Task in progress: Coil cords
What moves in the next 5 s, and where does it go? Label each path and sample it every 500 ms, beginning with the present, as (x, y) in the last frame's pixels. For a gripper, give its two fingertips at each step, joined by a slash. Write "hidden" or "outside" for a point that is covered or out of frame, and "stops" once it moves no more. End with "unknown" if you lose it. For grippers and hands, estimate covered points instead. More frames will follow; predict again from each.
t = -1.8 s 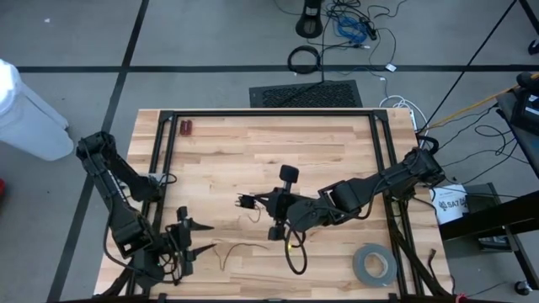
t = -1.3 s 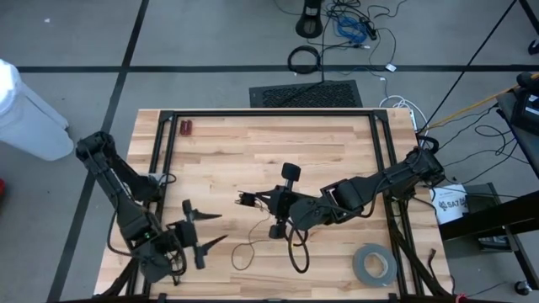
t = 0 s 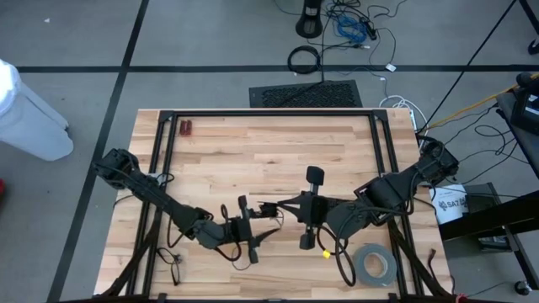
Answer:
black spool of cord: (269, 210) (269, 215) (277, 224) (275, 223) (267, 222) (258, 222) (257, 222) (244, 210) (232, 200) (233, 197) (238, 199)
robot's left gripper: (276, 216)/(279, 229) (275, 210)/(276, 211) (260, 220)/(260, 221) (242, 223)/(242, 224) (235, 218)/(235, 218) (235, 219)/(235, 219) (237, 221)/(237, 221) (232, 209)/(232, 209) (239, 214)/(239, 214) (241, 212)/(243, 218) (235, 223)/(237, 232)
robot's right gripper: (278, 203)/(278, 203) (278, 207)/(278, 207) (288, 217)/(288, 217) (284, 223)/(284, 223) (276, 218)/(276, 218) (265, 216)/(265, 216) (264, 216)/(264, 216) (253, 205)/(253, 205) (242, 196)/(242, 196) (244, 193)/(244, 193) (251, 192)/(251, 192)

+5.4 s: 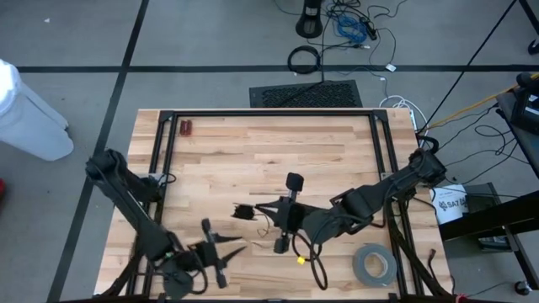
black spool of cord: (244, 212) (254, 220) (266, 222) (268, 227) (269, 227) (269, 228) (269, 228) (274, 230) (281, 234) (281, 237) (277, 242)
robot's left gripper: (242, 236)/(245, 245) (263, 240)/(266, 249) (264, 261)/(265, 271) (278, 242)/(279, 252) (268, 260)/(268, 270) (284, 240)/(284, 250) (291, 237)/(292, 247) (289, 234)/(289, 235) (263, 232)/(263, 232) (238, 221)/(238, 221) (238, 226)/(238, 226)
robot's right gripper: (256, 204)/(256, 204) (266, 211)/(266, 211) (277, 214)/(277, 214) (280, 218)/(280, 218) (281, 219)/(281, 219) (281, 219)/(281, 219) (281, 219)/(281, 219) (280, 219)/(280, 219) (290, 229)/(290, 229) (300, 230)/(300, 230) (294, 234)/(294, 234)

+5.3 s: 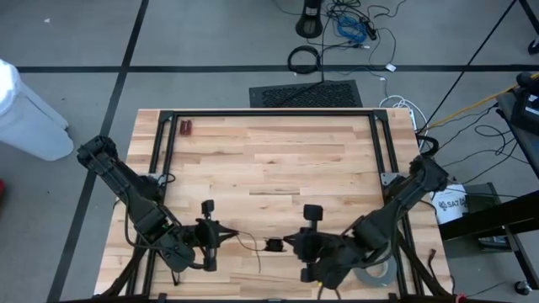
black spool of cord: (274, 245) (269, 249) (261, 235) (257, 223) (256, 216) (256, 211) (253, 208) (249, 206) (248, 210) (249, 214) (250, 220)
robot's left gripper: (238, 231)/(238, 232) (233, 227)/(233, 228) (236, 226)/(236, 227) (232, 215)/(232, 215) (239, 213)/(240, 213) (254, 221)/(254, 221) (259, 223)/(260, 229) (263, 235)/(264, 245) (264, 231)/(265, 241) (260, 242)/(261, 254) (251, 260)/(250, 273)
robot's right gripper: (285, 238)/(285, 238) (278, 241)/(278, 241) (271, 229)/(271, 229) (267, 219)/(267, 219) (266, 210)/(266, 210) (266, 206)/(266, 206) (264, 204)/(264, 204) (262, 202)/(262, 202) (258, 205)/(258, 205) (259, 208)/(259, 208) (261, 215)/(261, 215)

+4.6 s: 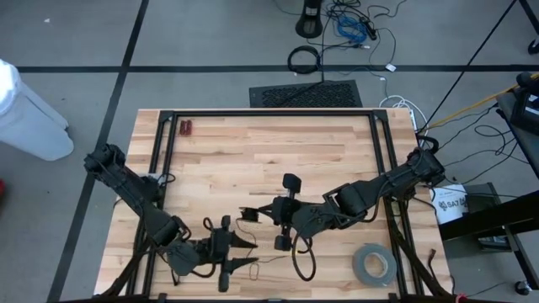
black spool of cord: (249, 215) (251, 222) (253, 230) (257, 240) (259, 244) (258, 239) (251, 240) (245, 246) (237, 246) (223, 246) (211, 247)
robot's left gripper: (258, 246)/(258, 258) (248, 263)/(246, 276) (231, 243)/(234, 255) (249, 246)/(250, 259) (251, 246)/(252, 252) (251, 241)/(251, 242) (244, 243)/(244, 244) (238, 258)/(238, 258) (229, 247)/(229, 247) (214, 251)/(214, 251) (202, 253)/(202, 253)
robot's right gripper: (259, 209)/(259, 209) (261, 216)/(261, 216) (265, 226)/(265, 226) (268, 236)/(268, 236) (267, 237)/(267, 237) (267, 235)/(267, 235) (279, 237)/(280, 229) (274, 270)/(276, 262) (244, 285)/(246, 277) (240, 273)/(244, 261) (239, 265)/(243, 253)

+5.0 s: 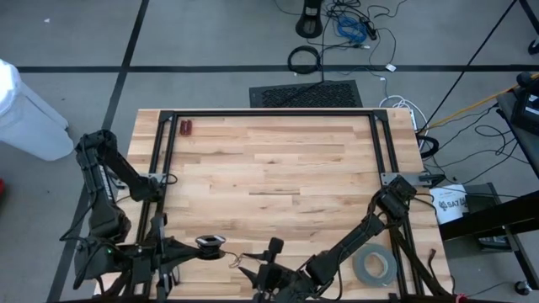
black spool of cord: (211, 247) (209, 247) (204, 271) (200, 292) (198, 297) (199, 300) (206, 294) (213, 287) (217, 282) (220, 278) (222, 279)
robot's left gripper: (202, 253)/(202, 253) (200, 253)/(200, 254) (199, 255)/(199, 255) (189, 298)/(189, 298) outside outside (196, 301)/(196, 301) (203, 290)/(203, 290) (207, 283)/(207, 283) stops
robot's right gripper: (239, 265)/(243, 253) (234, 266)/(237, 254) (235, 261)/(235, 261) (244, 248)/(244, 248) (251, 237)/(251, 237) (239, 239)/(239, 239) (254, 248)/(254, 245) (246, 290)/(246, 279) outside/(238, 292) outside/(234, 298) (236, 301)/(236, 301)

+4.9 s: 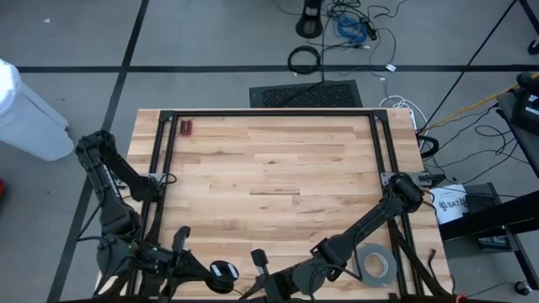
black spool of cord: (222, 278) (221, 285) (232, 274) (253, 232) (258, 223) (259, 218) (260, 224) (260, 228) stops
robot's left gripper: (212, 278)/(212, 278) (210, 289)/(210, 289) (218, 280)/(218, 280) (245, 231)/(245, 231) (247, 228)/(247, 228) (250, 223)/(250, 223) (250, 226)/(250, 227) (250, 230)/(250, 230) stops
robot's right gripper: outside (230, 277)/(230, 277) (234, 257)/(234, 257) (256, 216)/(256, 209) (293, 210)/(295, 198) (299, 235)/(300, 222) (284, 230)/(287, 216) (271, 230)/(273, 216) (269, 228)/(271, 214) (264, 225)/(265, 217) (264, 222)/(264, 222)

